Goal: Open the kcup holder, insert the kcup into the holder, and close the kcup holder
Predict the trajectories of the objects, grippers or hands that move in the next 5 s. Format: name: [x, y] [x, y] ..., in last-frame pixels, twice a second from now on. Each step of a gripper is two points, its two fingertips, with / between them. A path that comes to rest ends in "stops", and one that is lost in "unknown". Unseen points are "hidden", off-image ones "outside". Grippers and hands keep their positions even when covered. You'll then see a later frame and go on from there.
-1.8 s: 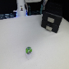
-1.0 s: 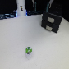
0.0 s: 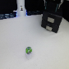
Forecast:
black k-cup holder drawer with grey handle: [52, 18] [52, 18] [52, 18] [52, 18] [52, 18] [52, 18] [52, 18] [52, 19] [51, 21] [51, 22] [50, 25]
robot gripper with teal finger pads: [45, 9]/[56, 12] [47, 13]/[57, 16] [48, 17]/[57, 20] [47, 19]/[56, 22] [48, 19]/[55, 22] [48, 20]/[54, 22] [48, 20]/[54, 23] [47, 22]/[54, 25] [46, 25]/[53, 27] [45, 27]/[53, 30] [44, 30]/[52, 34]

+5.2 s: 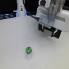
white k-cup with green lid: [29, 53] [29, 53] [29, 53] [29, 53] [29, 53] [29, 53] [29, 53] [29, 53] [29, 53] [29, 52] [30, 52]
black k-cup holder drawer with grey handle: [50, 26] [50, 27] stops
robot gripper with teal finger pads: [43, 32]/[52, 36] [41, 34]/[51, 40] [37, 36]/[47, 45] [32, 38]/[40, 51] [30, 42]/[34, 58] [28, 46]/[32, 63] [27, 46]/[30, 62] [28, 47]/[30, 62] [28, 48]/[30, 59] [29, 48]/[30, 58] [30, 48]/[31, 58]

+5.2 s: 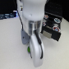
white k-cup with green lid: [30, 52] [38, 40] [45, 29] [51, 21] [55, 17] [58, 13] [59, 12] [56, 12] [54, 13] [53, 14] [52, 14]
robot gripper with teal finger pads: [30, 48]/[31, 58] [37, 35]/[41, 44] [43, 24]/[49, 31] [48, 16]/[55, 20] [52, 13]/[59, 16] [55, 10]/[62, 13] [56, 10]/[63, 12] [53, 9]/[60, 11] [51, 10]/[57, 12] [50, 11]/[57, 13] [50, 12]/[56, 14]

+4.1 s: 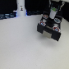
white k-cup with green lid: [53, 13] [53, 14] [52, 15] [52, 15] [52, 16] [51, 18] [51, 21] [50, 23] stops
robot gripper with teal finger pads: [50, 10]/[57, 12] [50, 11]/[57, 13] [49, 12]/[56, 14] [49, 13]/[56, 15] [49, 13]/[56, 16] [49, 16]/[55, 18] [48, 20]/[54, 22] [47, 21]/[54, 23] [48, 19]/[58, 22] [47, 17]/[59, 19] [46, 20]/[59, 22]

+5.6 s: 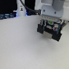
black k-cup holder drawer with grey handle: [50, 28] [50, 28] [50, 27] [50, 26] [50, 25] [51, 23] [51, 21] [52, 19] stops
robot gripper with teal finger pads: [43, 30]/[57, 34] [42, 35]/[55, 40] [43, 36]/[55, 38] [44, 35]/[55, 36] [45, 35]/[55, 35] [48, 33]/[57, 32] [51, 29]/[60, 28] [54, 24]/[61, 23] [56, 21]/[63, 20] [58, 23]/[65, 21] [58, 24]/[66, 22]

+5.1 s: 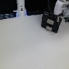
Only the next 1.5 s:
robot gripper with teal finger pads: [58, 25]/[66, 22] [59, 24]/[66, 22] [59, 23]/[66, 21] [59, 22]/[66, 20]

